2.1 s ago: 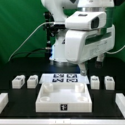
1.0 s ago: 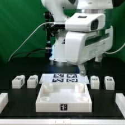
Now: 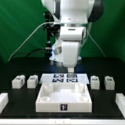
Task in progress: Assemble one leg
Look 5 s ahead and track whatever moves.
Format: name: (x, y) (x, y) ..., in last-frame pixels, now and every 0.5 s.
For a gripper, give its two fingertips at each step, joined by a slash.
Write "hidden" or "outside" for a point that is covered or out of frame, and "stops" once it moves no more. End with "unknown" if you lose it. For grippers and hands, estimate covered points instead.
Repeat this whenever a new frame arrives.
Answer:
white square tabletop: (64, 97) (64, 97) (64, 97) (64, 97) (64, 98) (72, 102) (90, 108) (95, 108) stops
gripper: (71, 76)/(76, 70) (67, 85)/(61, 78) (65, 91)/(65, 81) (64, 91)/(64, 84) (64, 88)/(64, 87) (66, 89)/(66, 88) (87, 97)/(87, 96) (91, 97)/(91, 96) (92, 102)/(90, 91) stops

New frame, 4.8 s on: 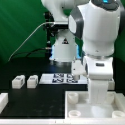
gripper: (92, 103)/(90, 90) (90, 99)/(89, 87) (97, 83)/(100, 73) (99, 83)/(104, 74) (99, 81)/(117, 77) (102, 79)/(120, 77) (105, 78)/(123, 76) (105, 80)/(123, 79) (105, 85)/(122, 82) (110, 84)/(118, 83) (110, 84)/(118, 83)

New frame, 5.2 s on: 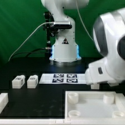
white table leg with tags: (111, 80) (105, 63) (105, 64) (101, 65) (112, 81) (124, 97) (123, 98) (121, 98) (119, 99) (120, 102) (120, 102)
gripper: (109, 81)/(116, 79) (101, 63)/(110, 61) (100, 62)/(109, 60) (94, 61)/(106, 60) (109, 70)/(121, 68) (120, 95)/outside (117, 94)/outside (114, 91)/(124, 90) (113, 94)/(124, 92) (114, 97)/(124, 95) (109, 99)/outside

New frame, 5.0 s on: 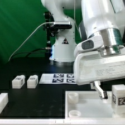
gripper: (109, 99)/outside (107, 99)/outside (112, 94)/outside (108, 96)/outside (112, 99)/outside (114, 98)/outside (114, 98)/outside (119, 97)/outside (120, 95)/outside (112, 96)/outside (113, 97)/outside

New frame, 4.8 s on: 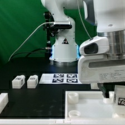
gripper: (110, 98)/outside (117, 97)/outside (119, 97)/(122, 102) (113, 97)/outside (109, 98)/outside (110, 100)/outside (112, 97)/(120, 101) (122, 96)/(122, 101) (112, 94)/outside (106, 100)/outside (113, 99)/(124, 102)

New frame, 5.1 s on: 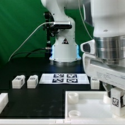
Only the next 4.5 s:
gripper: (114, 99)/(123, 103) (120, 99)/(121, 105) (112, 97)/outside (108, 99)/outside (117, 99)/outside (124, 101)/(123, 105) (119, 97)/outside (107, 101)/outside (115, 101)/outside (119, 99)/(121, 105)

